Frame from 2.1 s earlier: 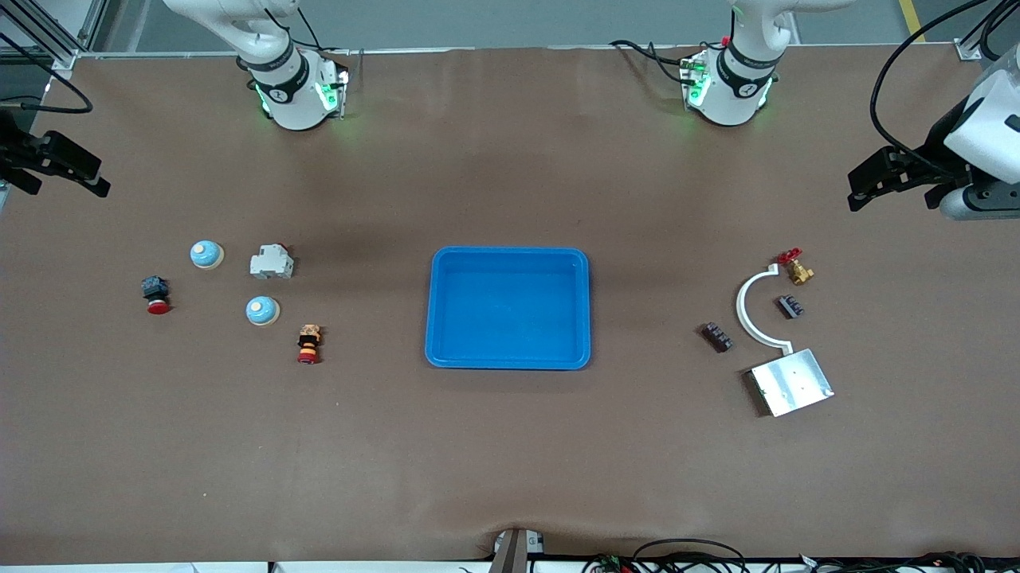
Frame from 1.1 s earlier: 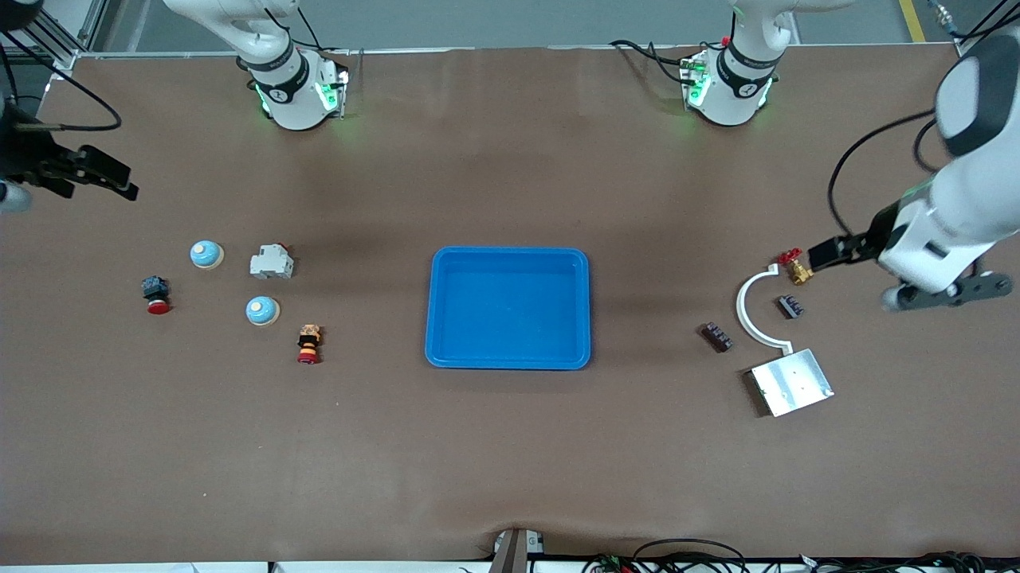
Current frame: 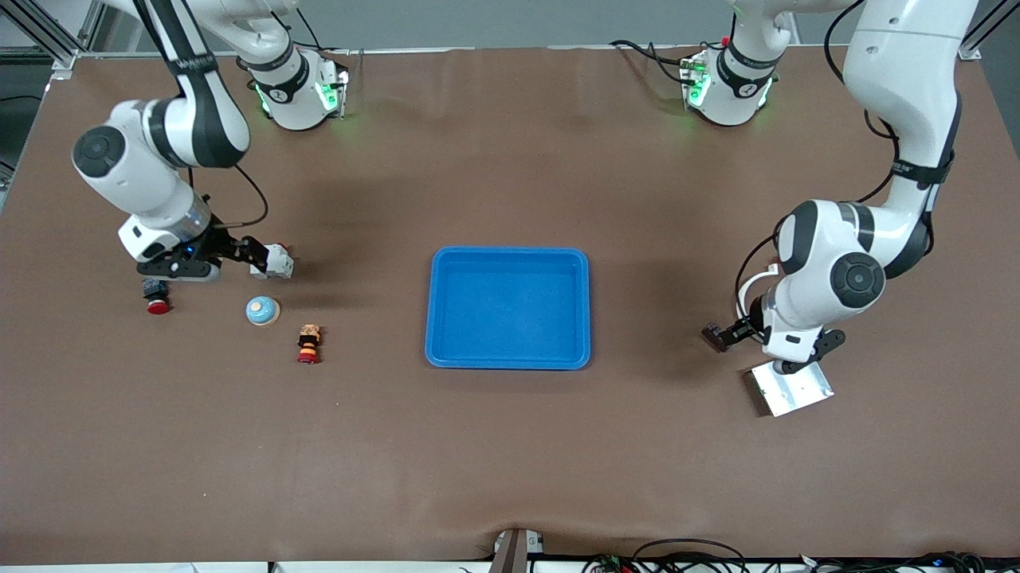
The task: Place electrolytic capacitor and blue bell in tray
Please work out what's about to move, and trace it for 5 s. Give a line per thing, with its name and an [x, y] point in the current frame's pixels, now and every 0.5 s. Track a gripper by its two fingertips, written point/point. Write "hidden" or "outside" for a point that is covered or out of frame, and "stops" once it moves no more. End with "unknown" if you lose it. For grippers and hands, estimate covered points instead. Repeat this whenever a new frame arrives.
blue bell: [261, 310] [261, 310] [261, 310] [261, 310] [262, 311] [263, 312] [320, 293] [412, 261] [453, 266] [467, 274] [473, 279]
black electrolytic capacitor: [716, 336] [716, 336] [711, 337] [676, 333] [621, 319] [563, 298] [553, 288] stops
robot's left gripper: [726, 337]/[755, 319] [716, 354]/[740, 336] [710, 349]/[722, 341] [679, 345]/[691, 338] [610, 327]/[623, 321] [551, 303]/[562, 295] [549, 297]/[564, 284] [605, 321]/[638, 291] [713, 327]/[752, 303] [782, 324]/[822, 306] [779, 314]/[809, 302]
robot's right gripper: [220, 268]/[263, 270] [245, 297]/[284, 299] [237, 309]/[276, 311] [236, 307]/[275, 310] [238, 309]/[277, 311] [250, 314]/[277, 315] [309, 291]/[335, 298] [410, 251]/[434, 263] [447, 261]/[470, 275] [465, 262]/[487, 278] [464, 270]/[486, 286]

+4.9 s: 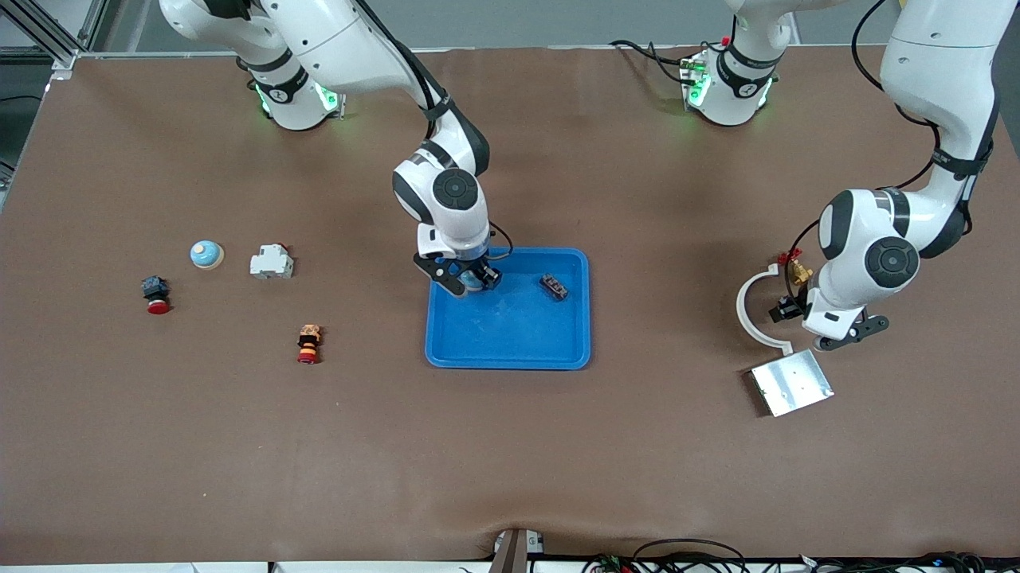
black electrolytic capacitor: [789, 306] [789, 306] [771, 311] [741, 320] [711, 329] [654, 339] [579, 348] [557, 347] [550, 343] hidden hidden
robot's left gripper: [779, 316]/[810, 303] [783, 310]/[806, 300] [786, 313]/[799, 307] [769, 326]/[783, 320] [722, 339]/[736, 331] [625, 344]/[636, 334] [566, 355]/[576, 343] [550, 357]/[559, 345] [550, 351]/[557, 338] [551, 338]/[558, 326] [545, 345]/[562, 316]
robot's right gripper: [465, 269]/[486, 285] [457, 272]/[484, 293] [449, 276]/[479, 299] [387, 285]/[428, 303] [269, 295]/[316, 300] [217, 285]/[261, 282] [162, 281]/[205, 272] [172, 264]/[213, 256] [176, 258]/[216, 250] [181, 256]/[221, 248] [189, 256]/[227, 249]

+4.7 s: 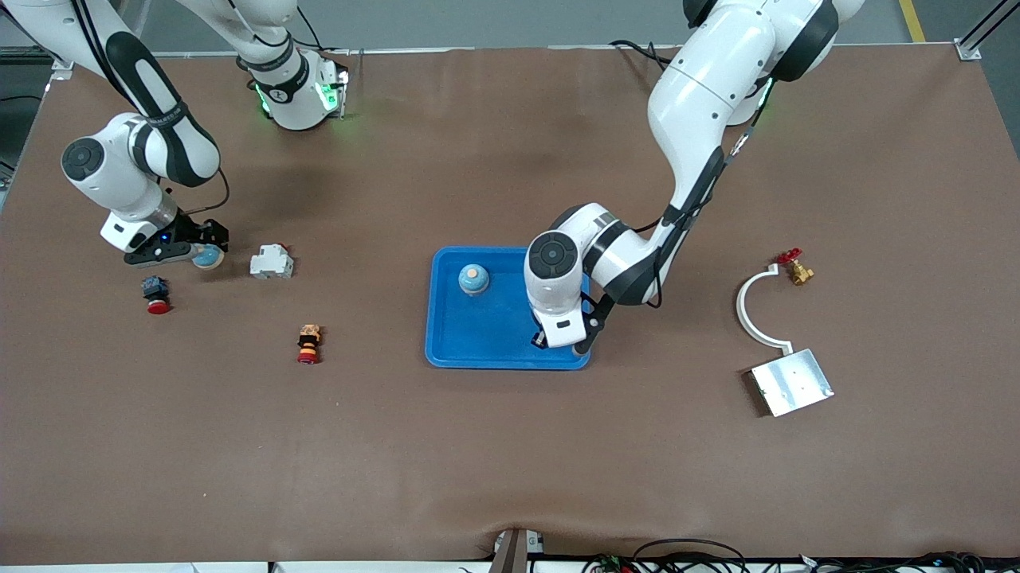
blue bell: [206, 255] [212, 257] [219, 259] [239, 261] [322, 260] [405, 260] [440, 291] [460, 318] [464, 329] stops
robot's left gripper: [550, 338]/[558, 324] [546, 347]/[568, 312] [585, 354]/[619, 321] [671, 350]/[717, 321] [751, 319]/[808, 298] [819, 285]/[882, 271] [842, 234]/[910, 227] [861, 225]/[929, 220] [849, 216]/[915, 214] [851, 205]/[917, 203] [851, 194]/[920, 191]
robot's right gripper: [184, 256]/[223, 249] [190, 256]/[228, 248] [199, 257]/[226, 252] [217, 259]/[246, 254] [324, 237]/[353, 241] [398, 247]/[426, 259] [443, 283]/[467, 298] [454, 309]/[478, 325] [460, 323]/[482, 339] [460, 326]/[482, 343] [453, 325]/[485, 348]

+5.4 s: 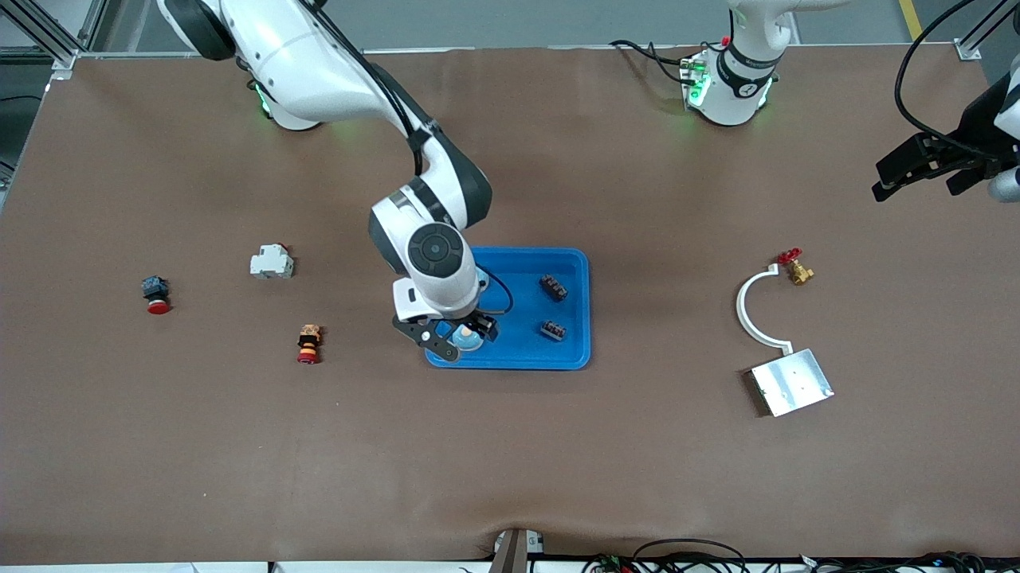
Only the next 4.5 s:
robot's right gripper: [446, 310]/[483, 333] [348, 309]/[396, 322] [246, 292]/[298, 298] [140, 257]/[196, 260] [65, 216]/[124, 222] [64, 181]/[124, 186] [62, 168]/[123, 172] [49, 156]/[111, 161] stops

